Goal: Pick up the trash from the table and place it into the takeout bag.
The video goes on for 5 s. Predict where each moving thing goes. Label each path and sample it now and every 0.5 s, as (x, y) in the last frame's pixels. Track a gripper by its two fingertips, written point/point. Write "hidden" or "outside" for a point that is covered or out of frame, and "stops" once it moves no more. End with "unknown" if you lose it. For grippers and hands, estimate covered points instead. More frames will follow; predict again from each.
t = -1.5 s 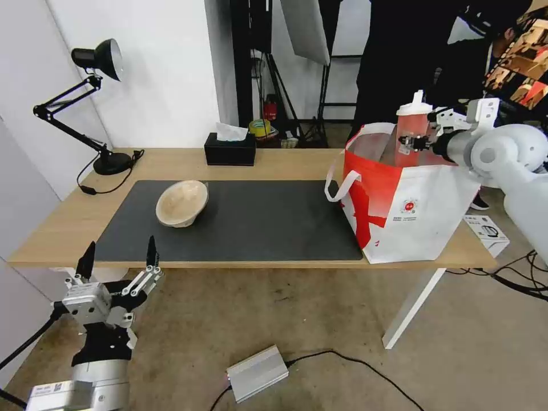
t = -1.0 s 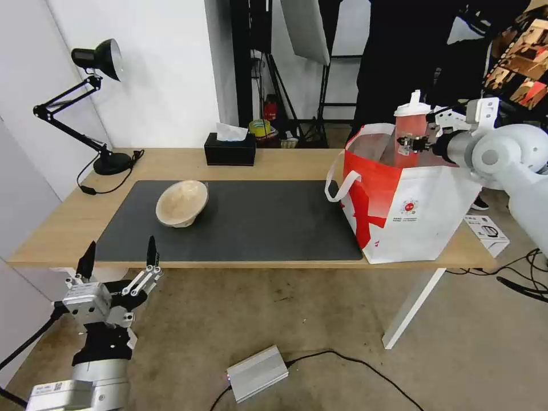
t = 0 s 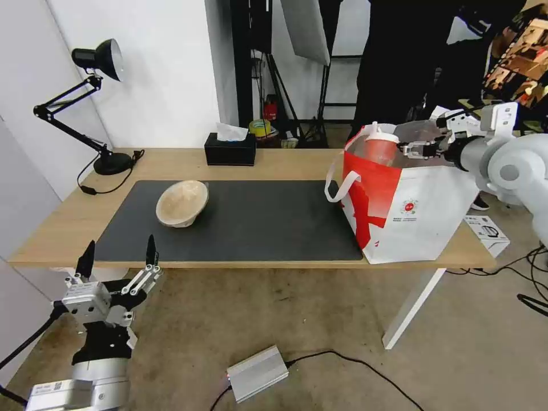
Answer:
robot's left gripper: (91, 246)/(152, 238) (89, 245)/(150, 237) (87, 244)/(149, 236) (89, 243)/(151, 237) (95, 245)/(157, 239) (96, 247)/(158, 242) (98, 248)/(160, 243) (100, 243)/(161, 238) (114, 231)/(169, 229) (117, 228)/(167, 224) (132, 218)/(174, 212)
robot's right gripper: (437, 138)/(399, 144) (436, 132)/(397, 138) (428, 105)/(384, 114) (393, 117)/(347, 129) (373, 175)/(330, 186) (375, 208)/(329, 218) (390, 223)/(342, 232) (401, 235)/(350, 241) (413, 236)/(361, 242) (395, 237)/(346, 245) (398, 235)/(349, 243)

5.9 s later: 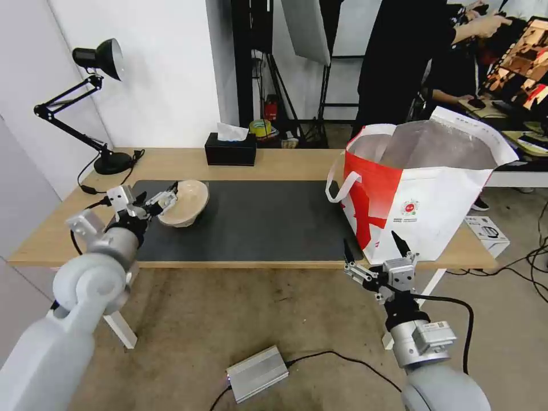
beige paper bowl: (182, 204) (182, 204) (182, 204) (182, 204) (182, 204) (182, 204) (183, 204) (183, 204) (186, 203) (191, 201) (192, 195)
robot's left gripper: (145, 194)/(177, 182) (150, 183)/(180, 171) (146, 189)/(177, 177) (146, 194)/(177, 181) (150, 203)/(178, 187) (152, 210)/(178, 193) (154, 215)/(179, 197) (159, 218)/(185, 201) (168, 216)/(183, 205) (177, 209)/(180, 208) (178, 209)/(178, 208)

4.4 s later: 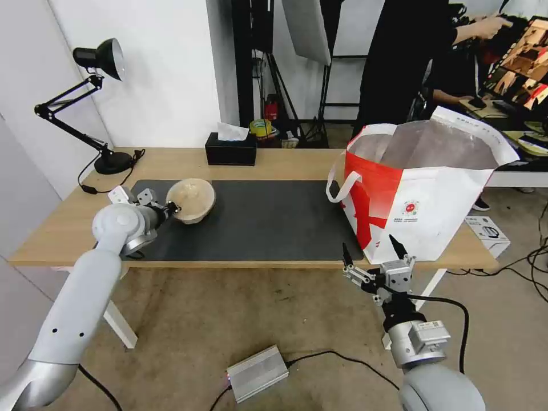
beige paper bowl: (191, 201) (191, 197) (196, 178) (228, 152) (273, 122) (321, 96) (371, 90) (408, 95) (395, 131) (384, 147) (374, 175)
robot's left gripper: (177, 210)/(180, 208) (178, 209)/(178, 209) (179, 190)/(179, 190) (203, 156)/(203, 156) (249, 125)/(249, 125) (304, 103)/(304, 102) (351, 93)/(351, 93) (385, 102)/(386, 102) (371, 140)/(371, 139) (362, 155)/(362, 155) (356, 153)/(376, 147)

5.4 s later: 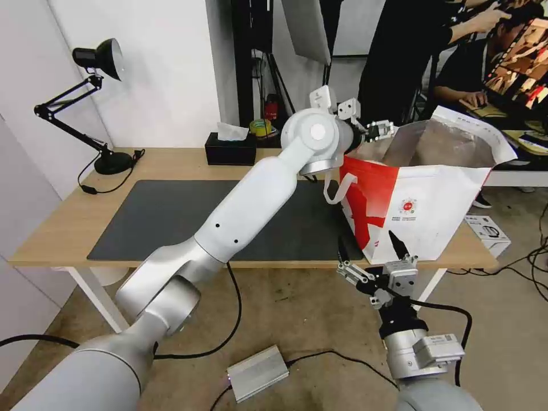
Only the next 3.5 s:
robot's left gripper: (358, 139)/(396, 126) (352, 117)/(396, 98) (282, 113)/(324, 107) (183, 141)/(225, 144) (106, 189)/(157, 188) (73, 235)/(134, 230) (87, 266)/(148, 259) (92, 267)/(153, 261)
robot's right gripper: (391, 234)/(341, 238) (393, 233)/(342, 238) (395, 234)/(344, 240) (393, 240)/(343, 245) (397, 240)/(346, 246) (408, 238)/(355, 242) (418, 236)/(363, 239) (407, 241)/(352, 244)

